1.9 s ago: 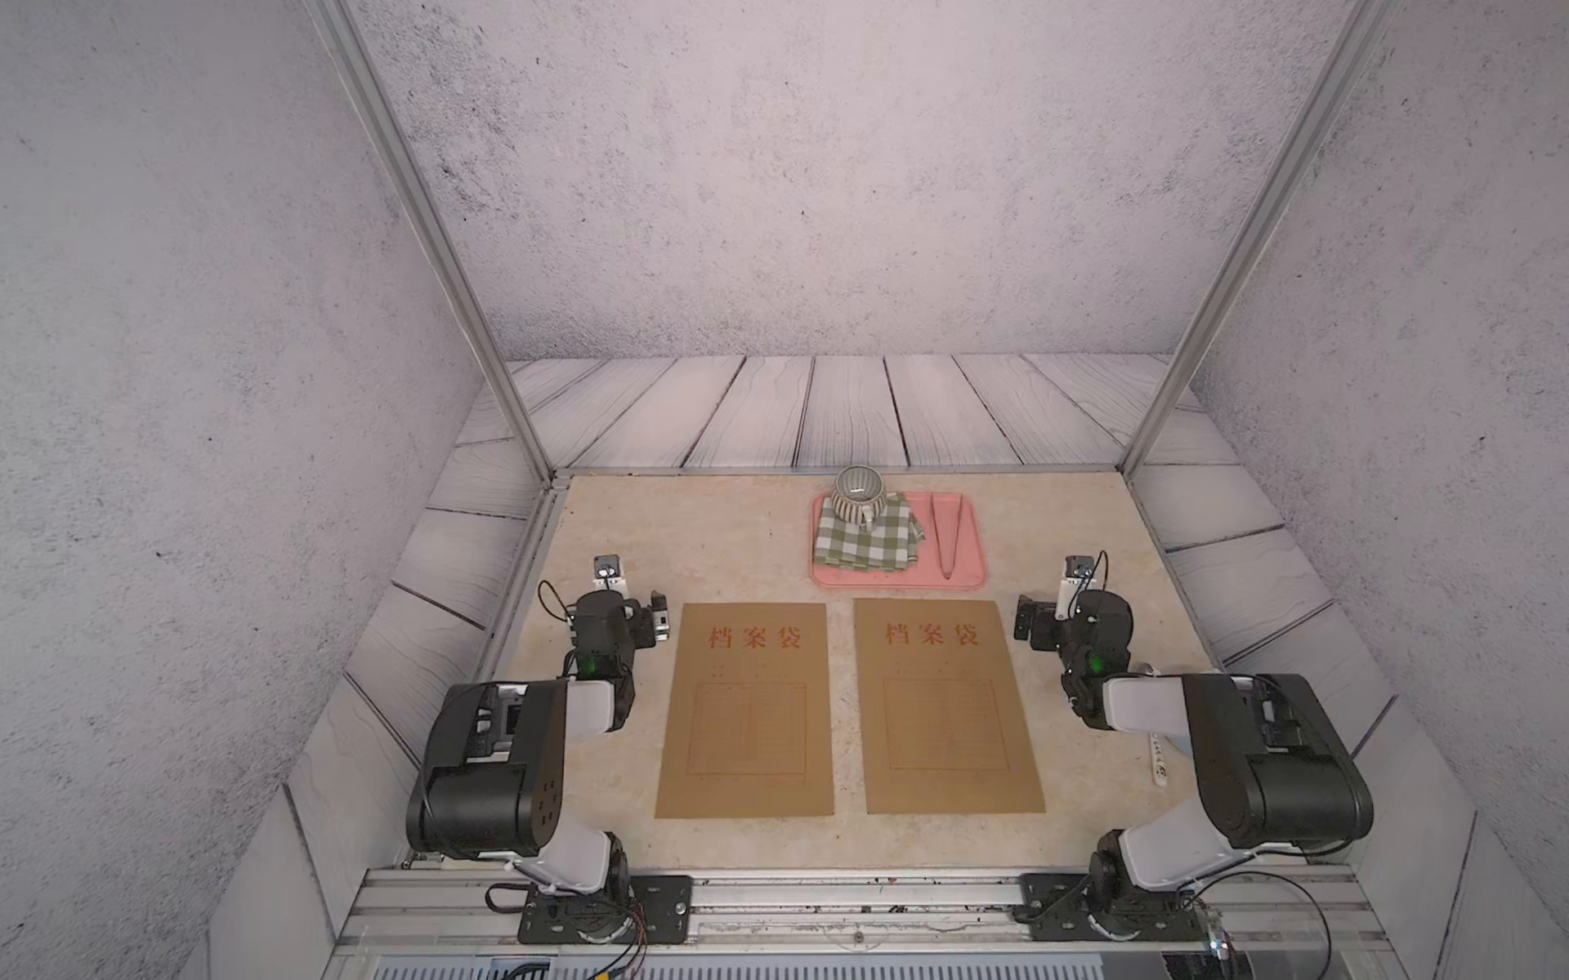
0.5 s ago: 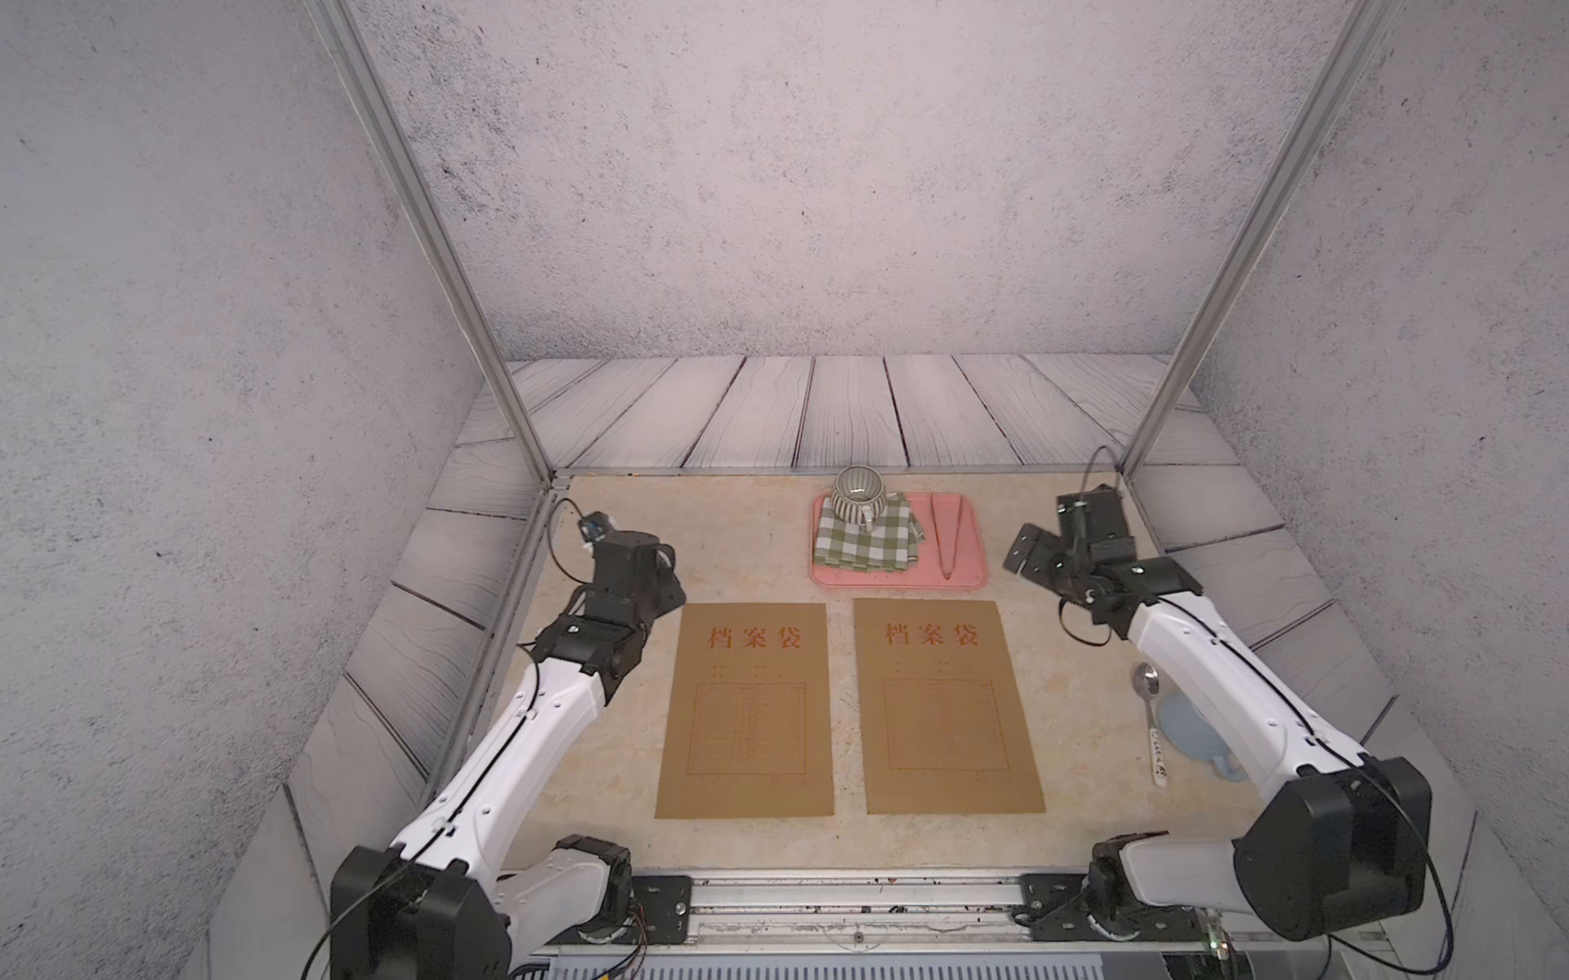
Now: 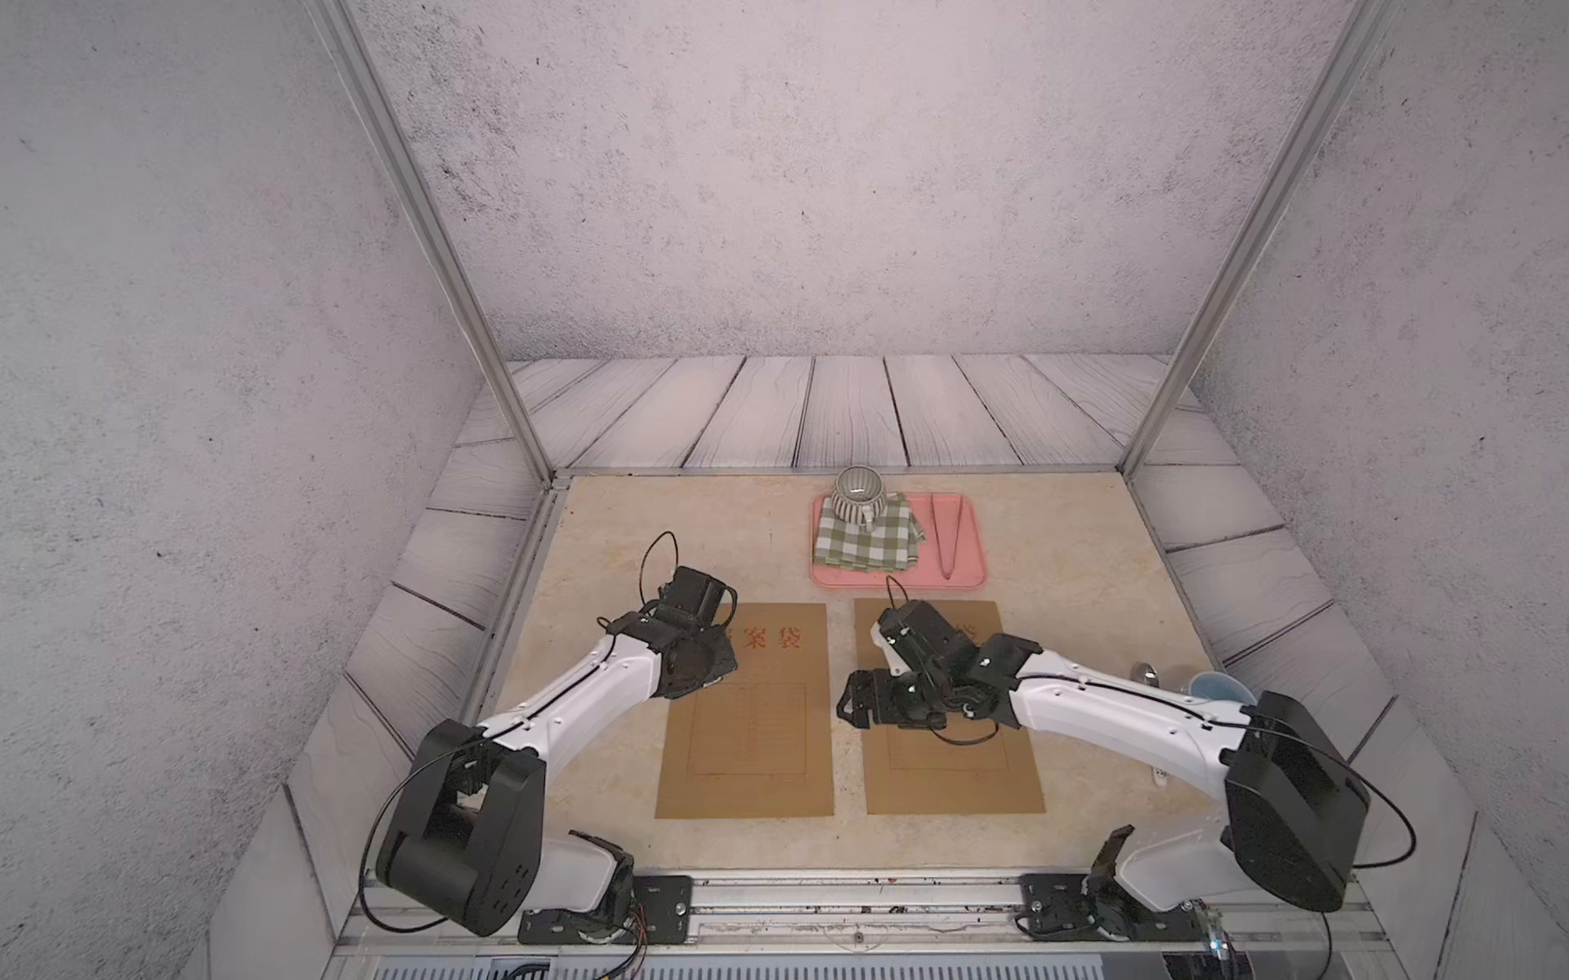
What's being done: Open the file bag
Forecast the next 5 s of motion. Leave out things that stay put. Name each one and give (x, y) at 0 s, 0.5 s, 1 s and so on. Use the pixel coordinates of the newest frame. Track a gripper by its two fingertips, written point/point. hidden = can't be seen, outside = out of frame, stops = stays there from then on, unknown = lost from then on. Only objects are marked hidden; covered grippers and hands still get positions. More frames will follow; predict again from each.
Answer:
brown paper file bag: (750, 708) (750, 708) (749, 708) (746, 708) (745, 708) (770, 642) (806, 609) (800, 600) (789, 599) (745, 603) (825, 613)
robot's left gripper: (711, 668)/(713, 668) (703, 703)/(704, 702) (694, 716)/(695, 715) (694, 716)/(695, 715) (693, 719)/(694, 718) (664, 629)/(709, 605) (723, 523)/(798, 510) (758, 510)/(797, 504) (771, 510)/(773, 509) (744, 544)/(746, 545) (788, 587)/(789, 589)
robot's right gripper: (839, 711)/(889, 713) (819, 778)/(860, 784) (808, 780)/(839, 790) (800, 767)/(823, 777) (794, 750)/(803, 753) (806, 682)/(806, 681) (841, 659)/(842, 659) (836, 652)/(837, 651) (814, 668)/(847, 642) (903, 661)/(963, 618) (894, 578)/(916, 564)

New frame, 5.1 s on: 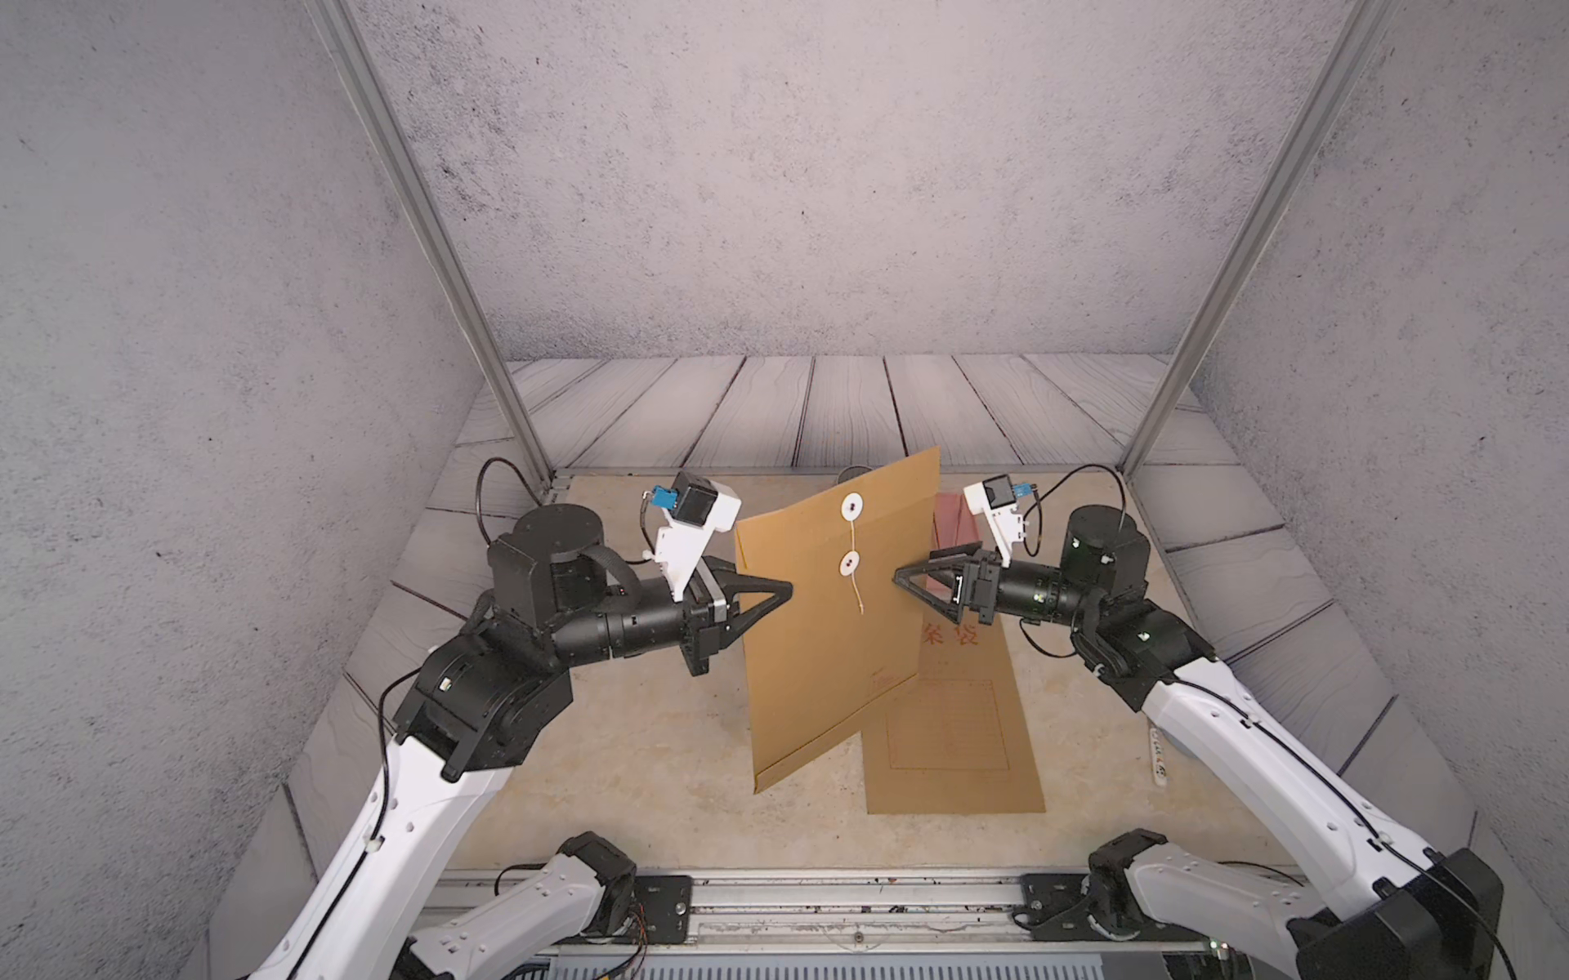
brown paper file bag: (836, 615) (858, 610) (870, 615) (875, 612) (869, 608) (863, 610) (799, 630) stops
robot's left gripper: (789, 586)/(790, 588) (788, 556)/(789, 557) (790, 548)/(790, 548) (792, 539)/(795, 542) (792, 541)/(794, 541) (788, 557)/(788, 557) (779, 589)/(780, 589) (791, 598)/(793, 599) (797, 596)/(799, 598) (797, 596)/(799, 597) (780, 584)/(782, 585)
robot's right gripper: (896, 577)/(912, 563) (910, 581)/(907, 571) (937, 595)/(934, 584) (940, 593)/(940, 592) (933, 581)/(933, 581) (924, 577)/(924, 576) (942, 564)/(965, 560) (854, 597)/(863, 588) (823, 601)/(828, 592) (807, 593)/(810, 588) (823, 589)/(823, 589)

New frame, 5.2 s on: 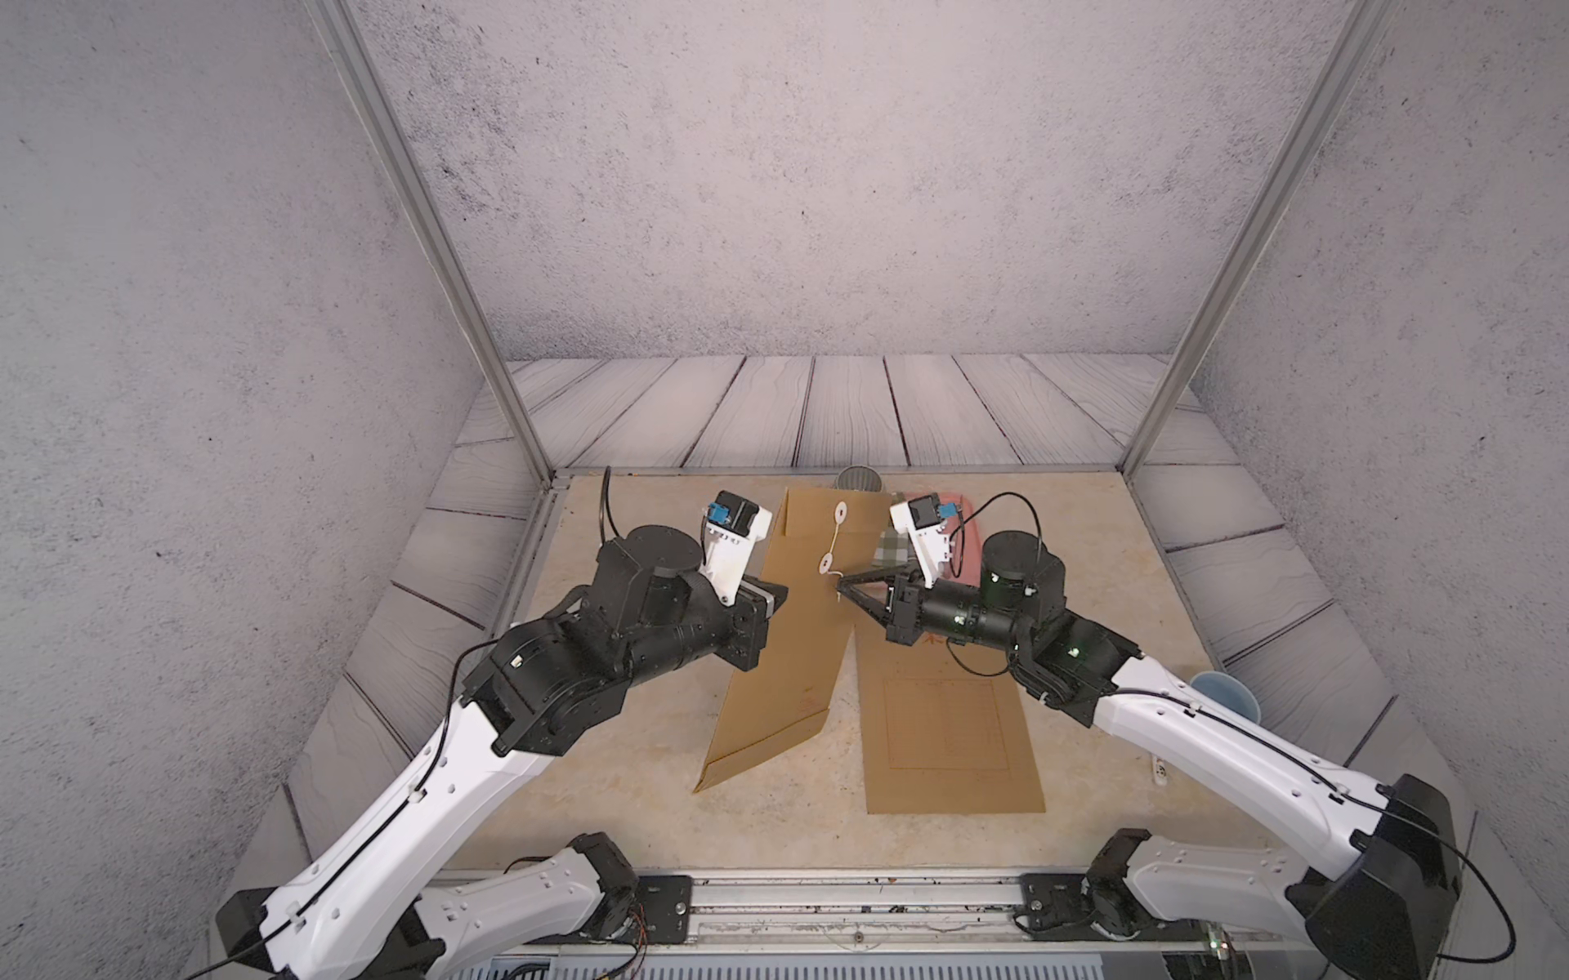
brown paper file bag: (792, 630) (807, 642) (813, 640) (815, 636) (809, 635) (798, 646) (790, 654) (784, 657) stops
robot's left gripper: (783, 592)/(785, 592) (795, 601)/(797, 602) (794, 607)/(796, 607) (785, 591)/(787, 591) (777, 589)/(779, 590) (769, 601)/(770, 601) (759, 607)/(761, 607) (753, 607)/(754, 607) stops
robot's right gripper: (838, 585)/(839, 585) (862, 558)/(862, 557) (851, 561)/(852, 561) (839, 643)/(839, 642) (879, 607)/(880, 607) (862, 522)/(863, 521) (796, 568)/(796, 567) (821, 661)/(822, 660) (865, 631)/(866, 631) (877, 589)/(878, 589) (866, 554)/(866, 554)

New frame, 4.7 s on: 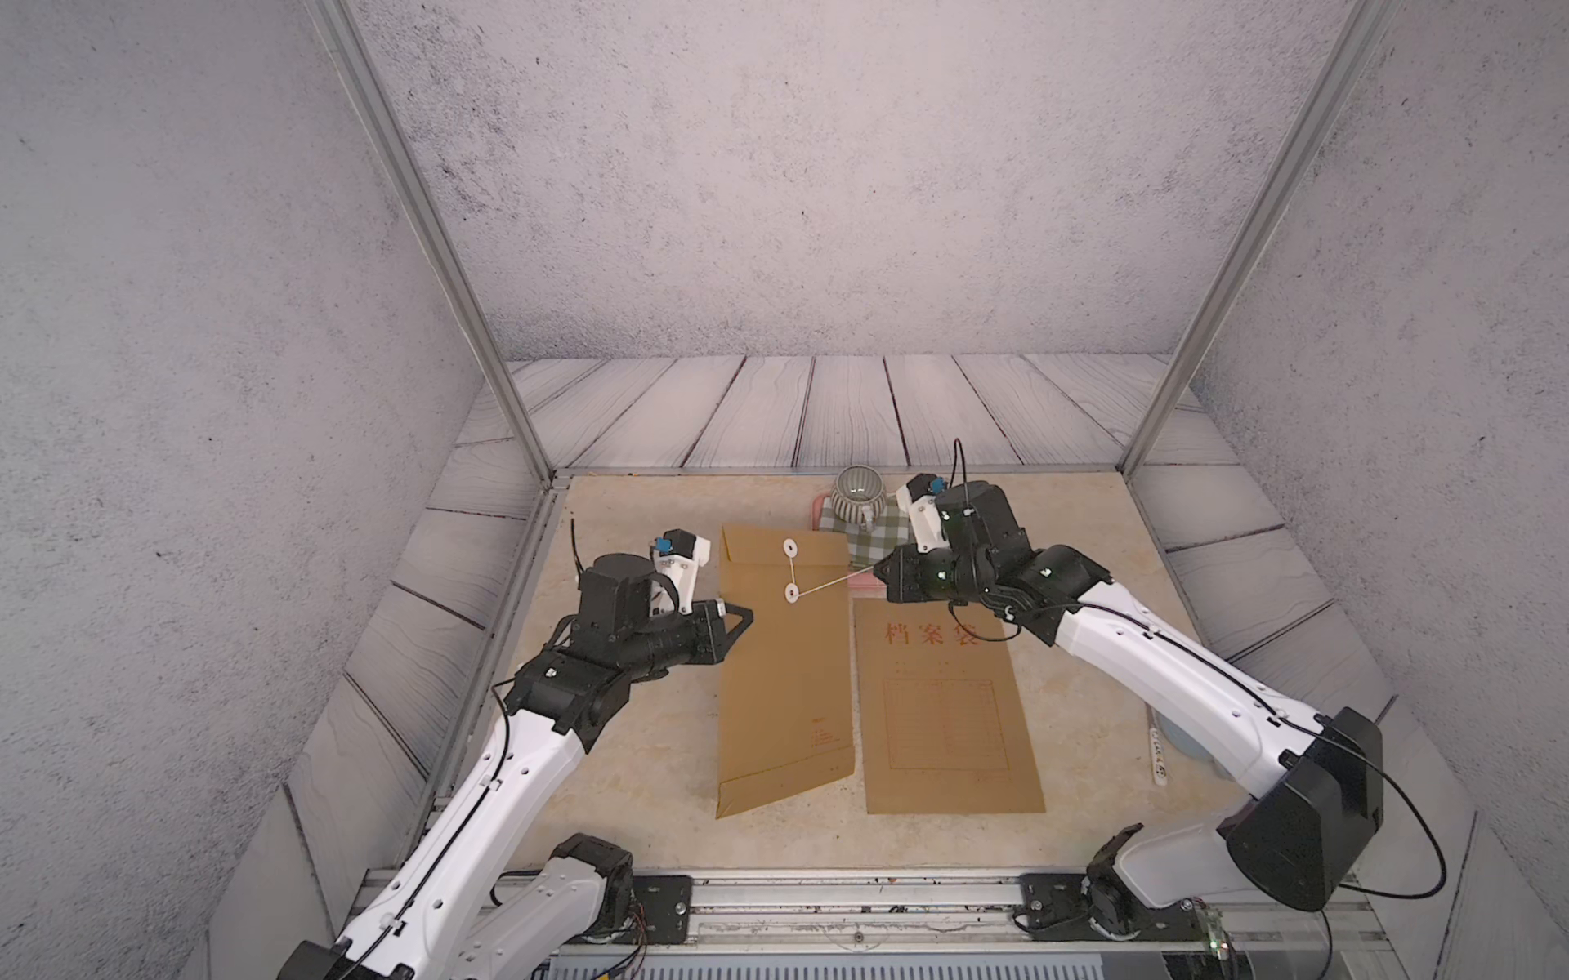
brown paper file bag: (784, 666) (782, 669) (783, 670) (784, 671) (787, 674) (780, 666) (760, 645) stops
robot's left gripper: (749, 615)/(750, 615) (746, 616)/(748, 616) (745, 617)/(746, 617) (745, 616)/(747, 616) (749, 620)/(750, 620) (749, 622)/(751, 621) (738, 584)/(740, 584) (748, 594)/(750, 594) stops
robot's right gripper: (876, 570)/(877, 570) (863, 588)/(864, 587) (869, 637)/(870, 637) (890, 628)/(891, 628) (853, 490)/(853, 490) (785, 560)/(786, 560) (858, 630)/(897, 621) (837, 613)/(866, 602) (826, 625)/(853, 611) (817, 624)/(837, 613) (817, 628)/(830, 620)

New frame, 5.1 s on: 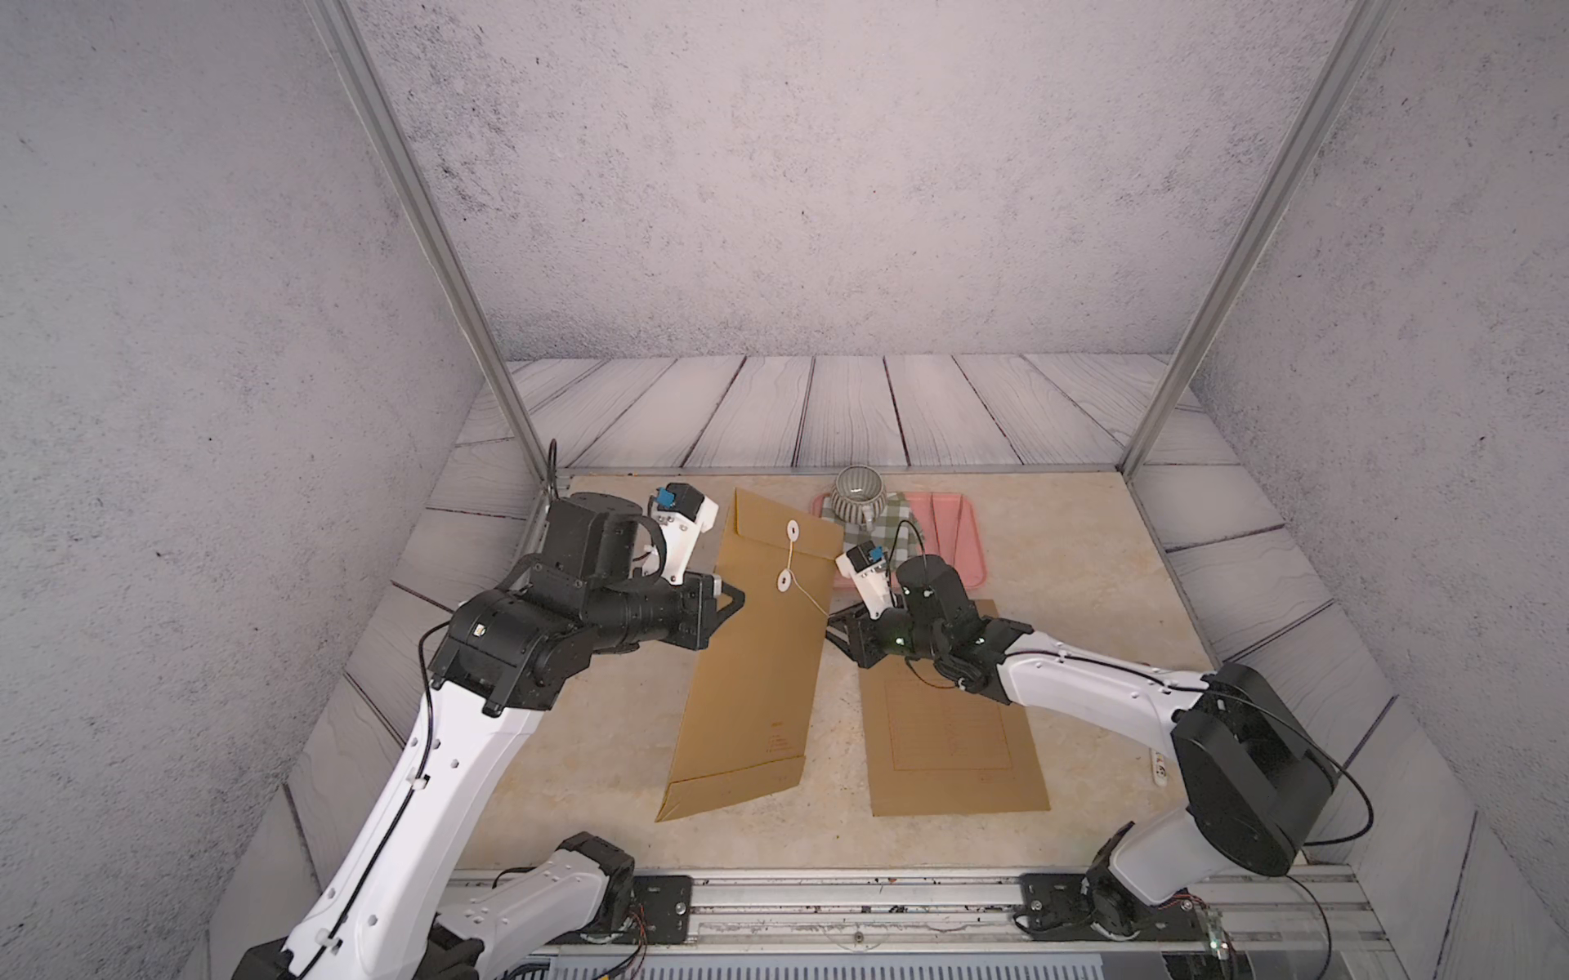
robot's right gripper: (817, 628)/(828, 622) (839, 618)/(840, 618) (855, 593)/(856, 593) (828, 528)/(829, 528) (792, 609)/(793, 608) (836, 710)/(837, 710) (836, 708)/(836, 708) (802, 702)/(803, 701) (855, 744)/(856, 744) (840, 697)/(880, 661) (802, 686)/(836, 653)

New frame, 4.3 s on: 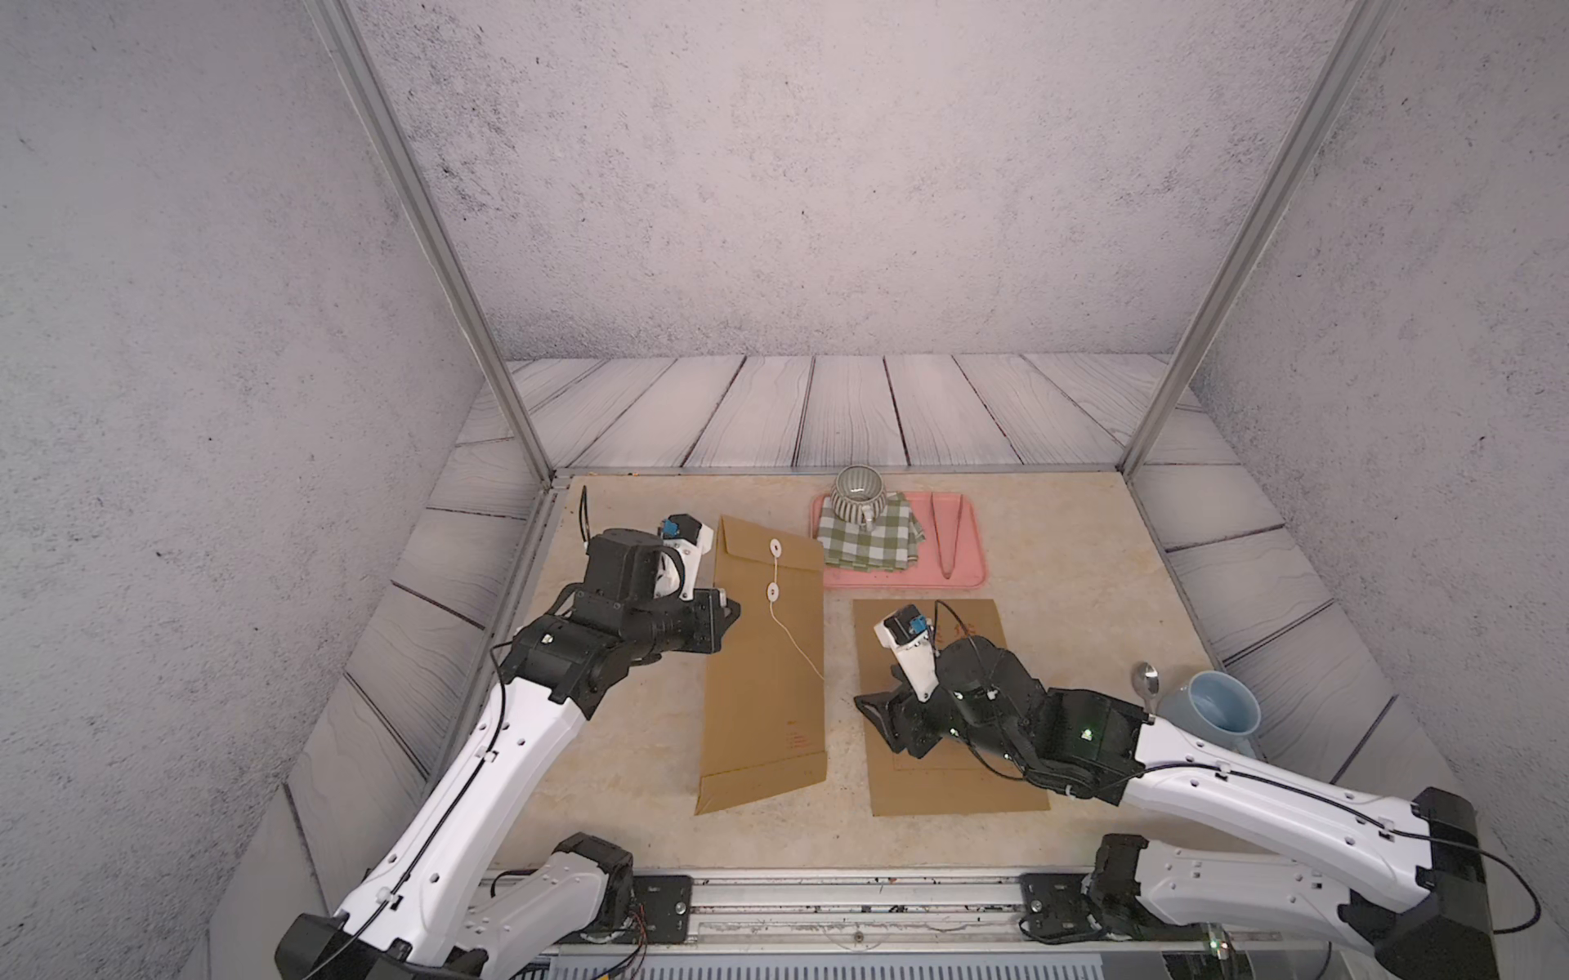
brown paper file bag: (762, 664) (752, 657) (741, 649) (731, 642) (732, 639) (728, 637) (722, 635) (721, 638) (728, 650) (740, 658) (756, 666)
robot's right gripper: (858, 701)/(893, 672) (822, 704)/(856, 670) (790, 666)/(819, 641) (785, 642)/(787, 640) (787, 667)/(812, 645) (771, 677)/(795, 654) (758, 651)/(780, 633) (760, 639)/(766, 635) (830, 597)/(831, 597) (877, 534)/(878, 534) (862, 505)/(863, 504)

